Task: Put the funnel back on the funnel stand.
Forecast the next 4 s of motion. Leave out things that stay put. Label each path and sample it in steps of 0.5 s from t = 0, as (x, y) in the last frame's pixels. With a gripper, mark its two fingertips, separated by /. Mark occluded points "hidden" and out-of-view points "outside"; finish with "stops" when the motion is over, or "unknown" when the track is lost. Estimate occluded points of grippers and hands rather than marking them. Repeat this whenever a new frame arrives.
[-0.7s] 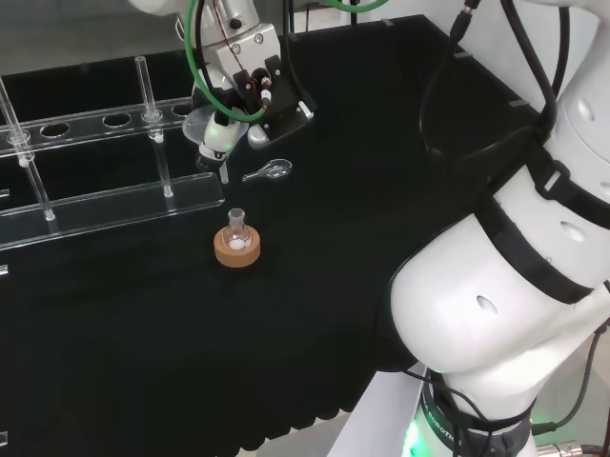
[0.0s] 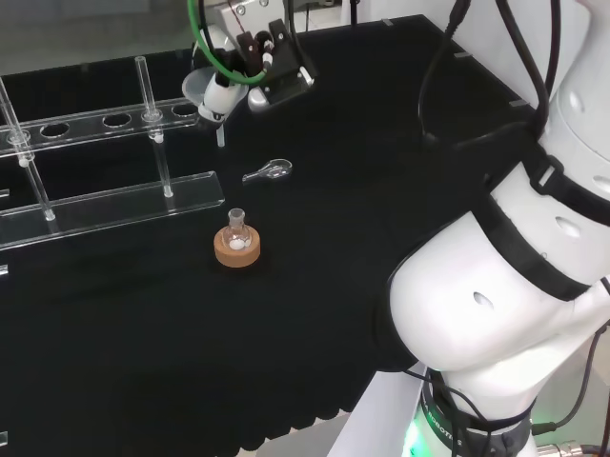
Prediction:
translucent plastic funnel: (209, 99) (202, 80) (196, 60) (187, 50) (181, 59) (179, 73) (179, 88) (183, 101) (184, 101)
robot gripper: (203, 129)/(196, 103) (196, 108)/(190, 84) (189, 88)/(185, 65) (180, 77)/(177, 54) (175, 86)/(171, 62) (173, 98)/(168, 74) (170, 108)/(166, 85) (167, 110)/(164, 79) (161, 106)/(160, 44)

